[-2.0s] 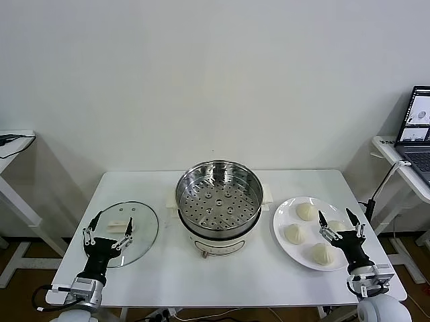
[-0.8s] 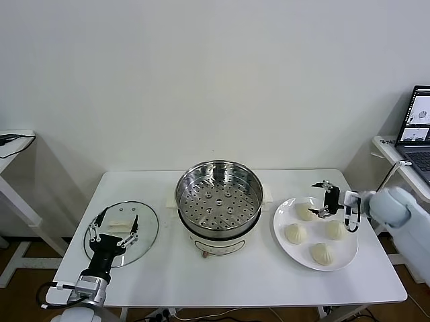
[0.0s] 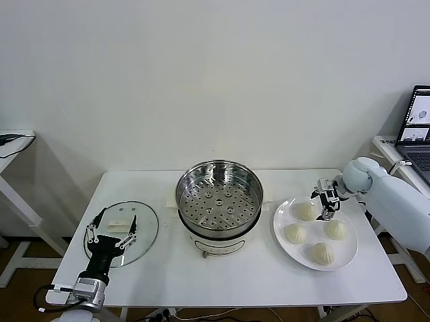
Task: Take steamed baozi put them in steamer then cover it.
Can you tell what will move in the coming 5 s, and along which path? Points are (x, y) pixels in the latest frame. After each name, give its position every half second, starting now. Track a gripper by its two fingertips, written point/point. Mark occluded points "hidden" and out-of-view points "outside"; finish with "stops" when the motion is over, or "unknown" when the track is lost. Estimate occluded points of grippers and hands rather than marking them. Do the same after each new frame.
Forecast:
white baozi: (306, 211) (306, 211) (305, 211) (306, 209) (283, 186) (259, 168) (231, 169) (221, 179) (219, 183) stops
robot's right gripper: (314, 200)/(319, 221) (310, 202)/(315, 223) (309, 204)/(314, 222) (309, 195)/(316, 213) (282, 165)/(299, 181) (242, 161)/(264, 168) (220, 169)/(240, 172) (215, 179)/(235, 181) (212, 179)/(235, 182) (225, 159)/(248, 169) (282, 167)/(299, 188)

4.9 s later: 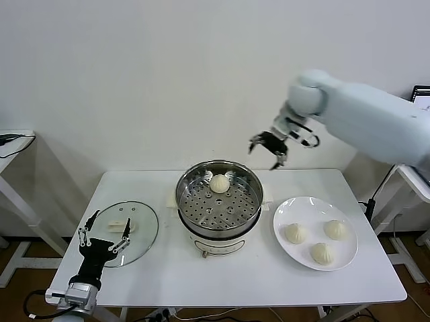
white baozi: (295, 233) (295, 233) (295, 233) (295, 233) (295, 233) (294, 233) (300, 226) (296, 204) (264, 191) (224, 189) (198, 197)
robot's right gripper: (271, 159)/(290, 179) (301, 199)/(313, 222) (304, 218)/(312, 241) (300, 222)/(307, 245) (298, 224)/(304, 246) (297, 225)/(303, 244) (305, 215)/(311, 234) (296, 191)/(302, 211) (259, 181)/(264, 201) (220, 181)/(225, 200) (201, 189)/(205, 207)

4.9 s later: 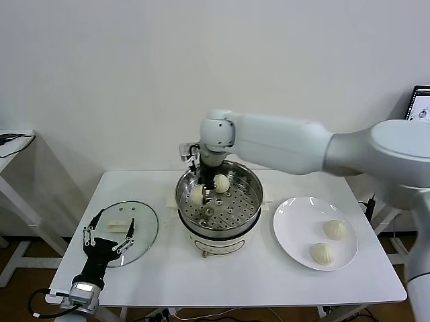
white baozi: (199, 195) (193, 202) stops
white baozi: (322, 254) (322, 254) (322, 254) (322, 254) (322, 254) (322, 254) (322, 254) (323, 252) (322, 238) (302, 190) (267, 171)
robot's left gripper: (101, 211)/(133, 220) (101, 213)/(133, 222) (102, 213)/(134, 222) (104, 212)/(136, 222) (108, 215)/(139, 224) (108, 217)/(138, 226) (107, 218)/(138, 227) (108, 218)/(138, 226) (109, 217)/(139, 226) (108, 215)/(138, 225) (106, 214)/(136, 224)
robot's right gripper: (202, 188)/(207, 205) (198, 191)/(203, 212) (228, 174)/(233, 197) (298, 191)/(306, 215) (325, 224)/(334, 249) (327, 236)/(336, 260) (324, 243)/(333, 268) (324, 246)/(330, 265) (324, 229)/(330, 247) (301, 174)/(312, 192) (258, 161)/(276, 173)

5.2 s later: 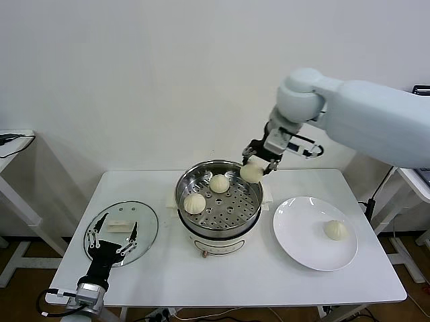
white baozi: (251, 172) (230, 199) (222, 213) (218, 219) stops
robot's right gripper: (244, 169)/(264, 178) (222, 198)/(243, 201) (216, 212)/(236, 213) (212, 221)/(232, 221) (209, 203)/(235, 207) (256, 171)/(279, 189) (314, 193)/(329, 215) (336, 211)/(348, 233) (339, 218)/(350, 240) (336, 220)/(347, 242) (336, 222)/(346, 242)

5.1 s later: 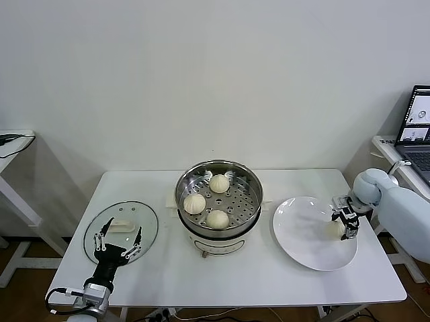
white baozi: (335, 229) (333, 220) (316, 193) (282, 178) (263, 187) (244, 196) (242, 199) (241, 202) stops
robot's left gripper: (111, 219)/(140, 228) (111, 218)/(141, 227) (110, 215)/(139, 224) (109, 212)/(138, 222) (105, 212)/(135, 222) (105, 213)/(134, 223) (104, 215)/(134, 224) (104, 216)/(134, 226) (107, 212)/(137, 222) (107, 202)/(138, 211) (103, 201)/(135, 209)
robot's right gripper: (336, 222)/(346, 241) (338, 214)/(346, 233) (318, 180)/(326, 200) (279, 168)/(286, 190) (251, 180)/(259, 200) (248, 186)/(255, 205) (245, 188)/(252, 207) (244, 181)/(251, 202) (257, 157)/(260, 180) (278, 117)/(262, 139) (306, 159)/(280, 166)

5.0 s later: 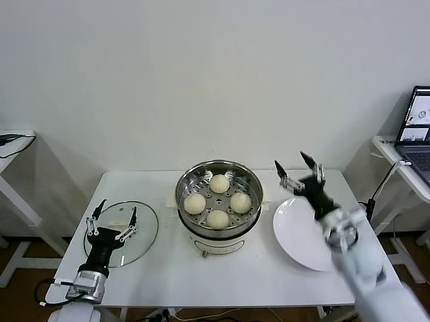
glass lid with white handle: (121, 234) (121, 234) (121, 234) (121, 234) (121, 234) (120, 234) (117, 233) (101, 219) (119, 205) (164, 195) (192, 192)
robot's left gripper: (103, 201)/(135, 209) (97, 213)/(122, 225) (106, 226)/(116, 240) (111, 217)/(117, 231) (115, 208)/(121, 222) (119, 209)/(123, 218) (120, 214)/(120, 216) (98, 199)/(99, 201) (113, 179)/(114, 181) (166, 169)/(167, 171) (206, 164)/(207, 167)
robot's right gripper: (306, 159)/(280, 166) (323, 197)/(295, 195) (326, 208)/(298, 204) (328, 211)/(301, 206) (329, 214)/(301, 209) (329, 215)/(301, 210) (328, 215)/(301, 210) (329, 213)/(301, 209) (333, 212)/(305, 208) (337, 214)/(309, 209) (340, 217)/(311, 211)

